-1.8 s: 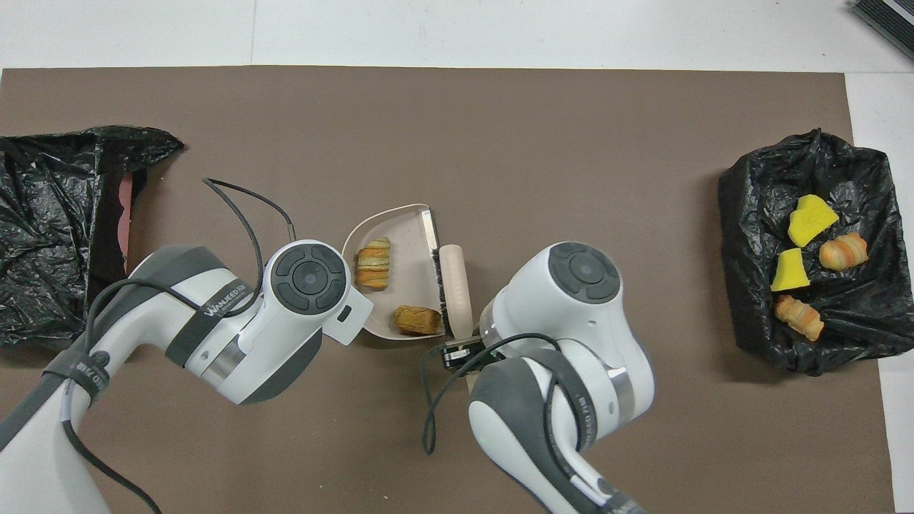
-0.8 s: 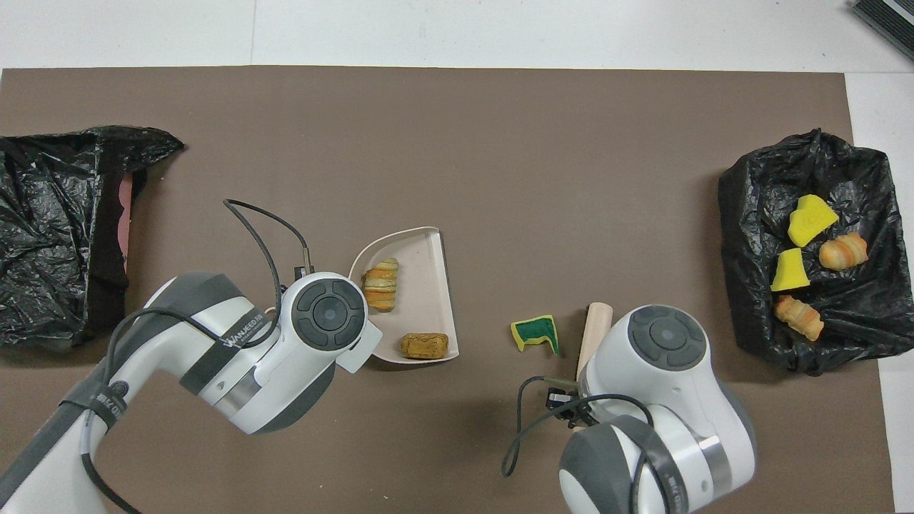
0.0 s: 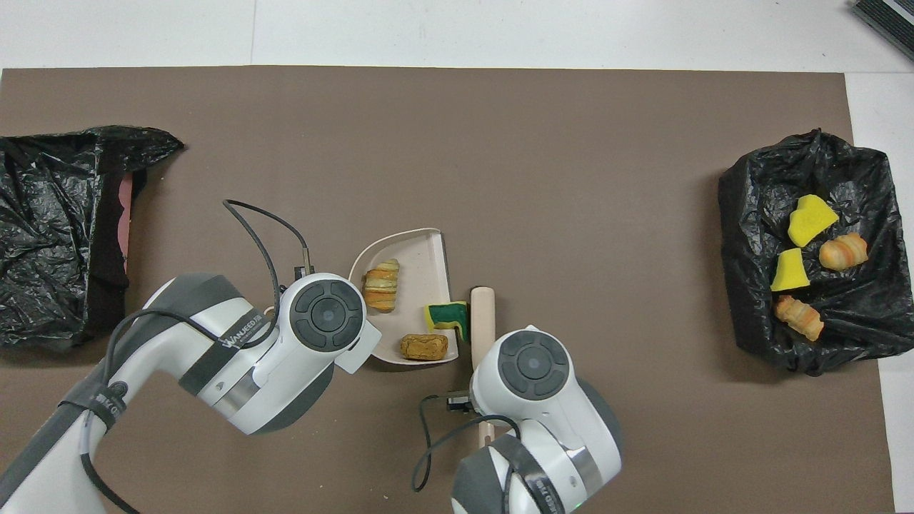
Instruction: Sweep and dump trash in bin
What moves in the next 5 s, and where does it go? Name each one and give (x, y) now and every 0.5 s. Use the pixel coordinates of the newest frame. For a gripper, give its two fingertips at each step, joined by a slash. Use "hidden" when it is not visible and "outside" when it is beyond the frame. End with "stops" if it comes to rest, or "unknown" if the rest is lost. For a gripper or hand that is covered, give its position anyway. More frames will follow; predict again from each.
beige dustpan: (391, 297) (390, 300) (374, 303) (327, 287) (183, 247) (58, 213) (0, 205) hidden hidden hidden hidden
beige hand brush: (486, 371) (442, 380) (474, 362) (446, 406) (433, 423) (426, 433) stops
striped pastry: (380, 284) (378, 281) (366, 283) (320, 266) (178, 230) (90, 207) hidden hidden (1, 216) (9, 205) (40, 194)
brown fried nugget: (424, 346) (396, 343) (375, 345) (324, 330) (195, 300) (71, 272) hidden hidden (24, 303) stops
green and yellow sponge: (447, 318) (402, 320) (389, 327) (341, 310) (209, 271) (79, 238) hidden hidden (0, 253) (3, 246) (20, 239)
robot's left gripper: (304, 319)/(302, 302) (303, 316)/(302, 299) (284, 307)/(285, 290) (235, 286)/(237, 268) (98, 270)/(98, 250) outside outside outside outside outside outside
robot's right gripper: (496, 406)/(482, 406) (452, 413)/(438, 416) (491, 399)/(476, 402) (462, 441)/(446, 444) (438, 473)/(423, 474) (461, 456)/(407, 459) (526, 403)/(463, 411) (621, 333)/(555, 355) (764, 271)/(696, 297) (850, 245)/(774, 256) (861, 235)/(781, 234)

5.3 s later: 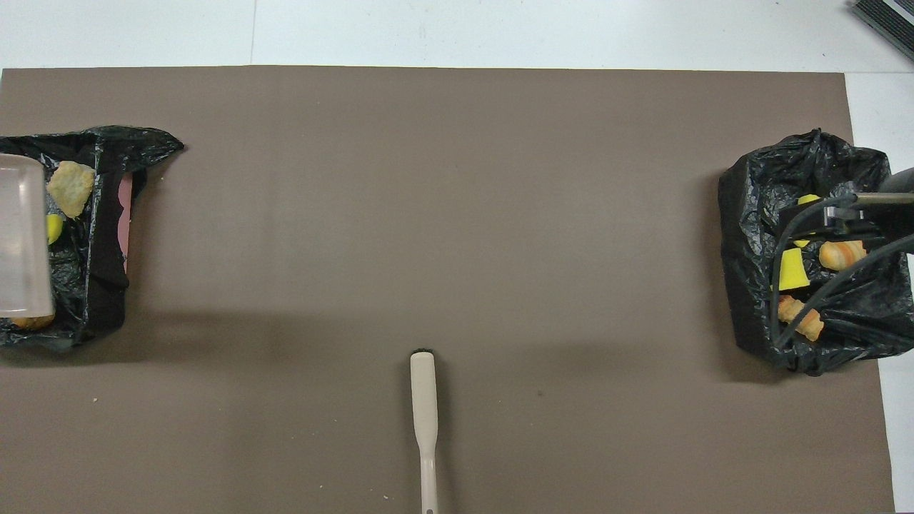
beige dustpan: (0, 238) (164, 227) (288, 207) (369, 214) (414, 204) (423, 216) stops
robot's left gripper: outside (56, 291)/(43, 273) (236, 297)/(218, 287) (352, 305)/(334, 301) (415, 282)/(396, 281) (425, 288)/(408, 287) (422, 284)/(397, 283) (390, 253)/(332, 248) (265, 234)/(192, 222) (112, 256)/(26, 238) (87, 261)/(2, 244)
robot's right gripper: (862, 239)/(781, 234) (860, 239)/(779, 235) (845, 250)/(768, 237) stops

